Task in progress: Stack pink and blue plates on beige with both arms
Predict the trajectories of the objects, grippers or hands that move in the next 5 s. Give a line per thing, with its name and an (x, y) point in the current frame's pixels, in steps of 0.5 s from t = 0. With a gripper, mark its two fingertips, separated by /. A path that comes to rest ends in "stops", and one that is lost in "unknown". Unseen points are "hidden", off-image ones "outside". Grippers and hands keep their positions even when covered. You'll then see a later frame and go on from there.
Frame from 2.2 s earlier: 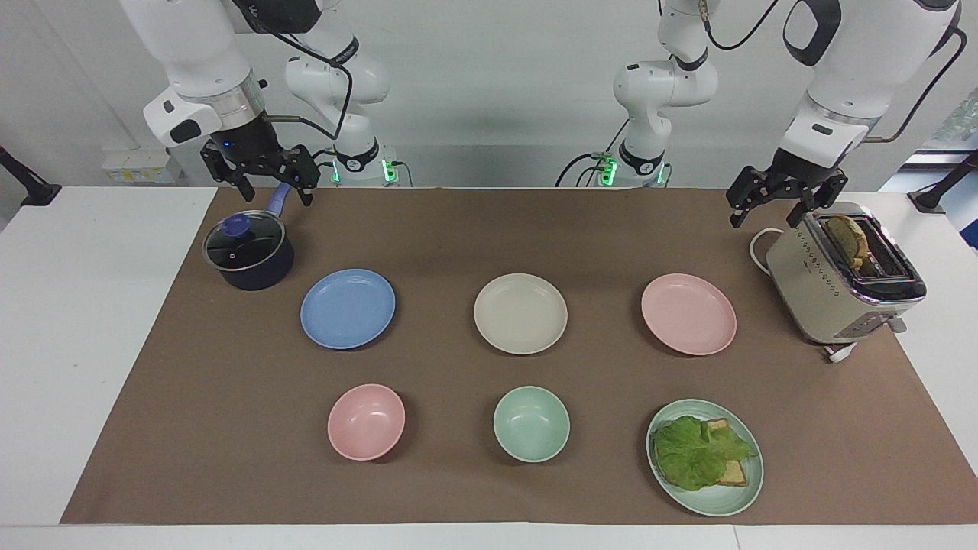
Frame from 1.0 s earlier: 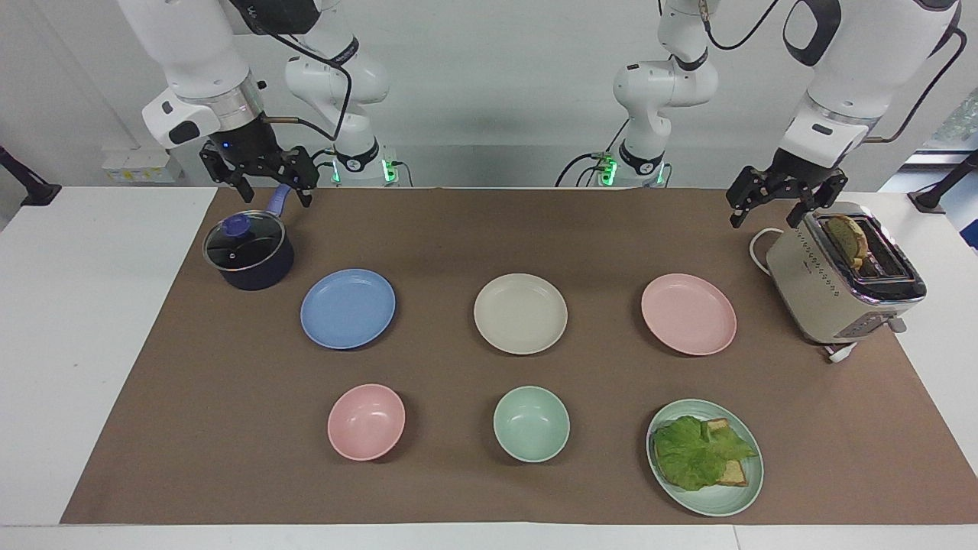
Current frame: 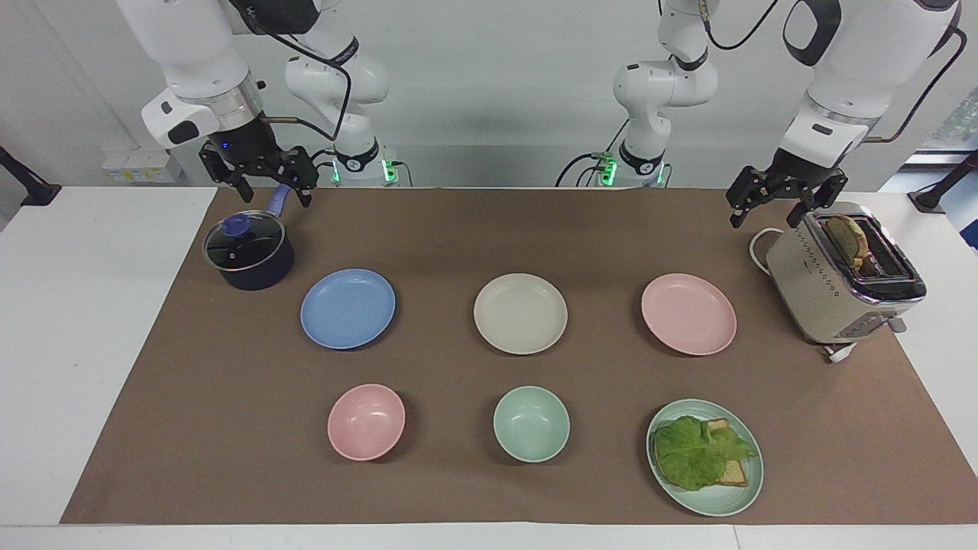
robot's left gripper: (738, 224)/(791, 223) (738, 224)/(791, 223) (738, 224)/(791, 223) (738, 224)/(791, 223) (742, 224)/(795, 223) (754, 225)/(806, 221) (765, 243)/(811, 236) (721, 302)/(758, 295) (709, 305)/(745, 298) (711, 306)/(731, 298) (721, 296)/(724, 295)

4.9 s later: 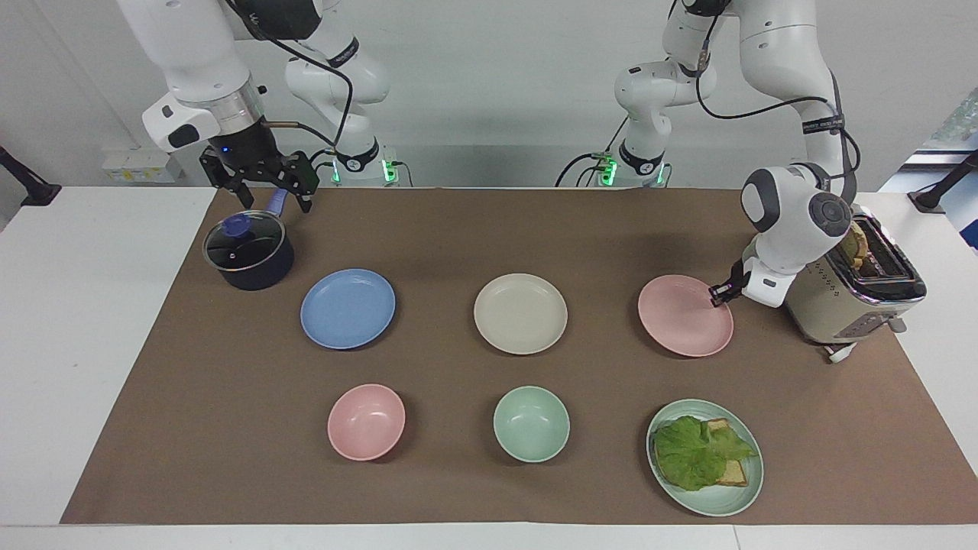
pink plate: (685, 315) (667, 290) (567, 288) (527, 301) (521, 310) stops
blue plate: (347, 309) (347, 309) (347, 309) (347, 309) (347, 309) (347, 309) (348, 309) (373, 308) (425, 306) (503, 307) (517, 312)
robot's left gripper: (720, 298)/(723, 297) (715, 268)/(716, 268) (587, 271)/(589, 270) (561, 290)/(573, 287) (616, 308)/(653, 298) (728, 291)/(773, 286) (768, 245)/(820, 242) stops
robot's right gripper: (252, 204)/(305, 208) (251, 205)/(305, 209) (240, 233)/(292, 235) (267, 270)/(313, 270) (279, 306)/(320, 305) (282, 317)/(318, 314) (298, 313)/(317, 311) (306, 306)/(308, 305) (379, 303)/(381, 302) (457, 300)/(459, 300) (470, 304)/(472, 304)

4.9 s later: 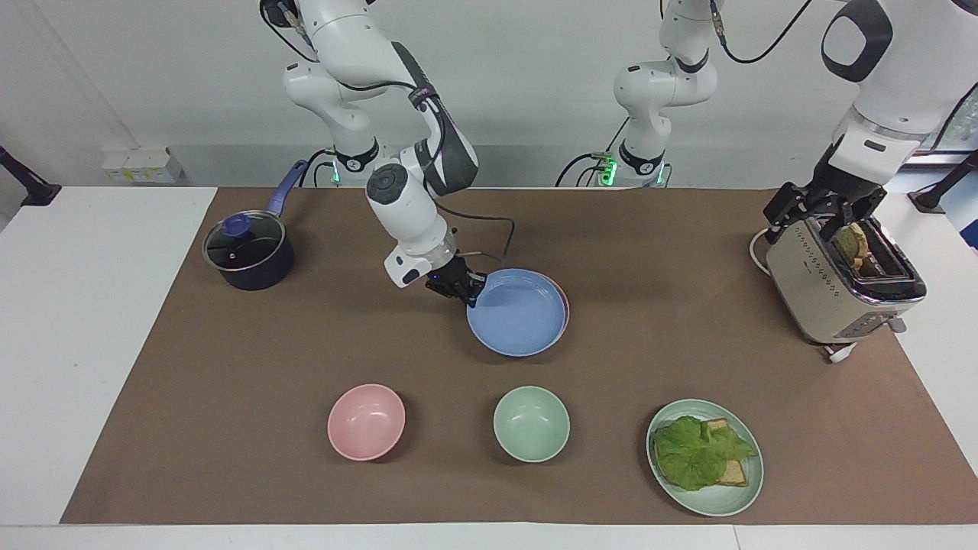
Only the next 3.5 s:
robot's right gripper: (470, 304)/(472, 304) (476, 304)/(477, 304) (459, 303)/(491, 303) (390, 287)/(431, 291) (298, 255)/(342, 261) (247, 200)/(298, 209) stops

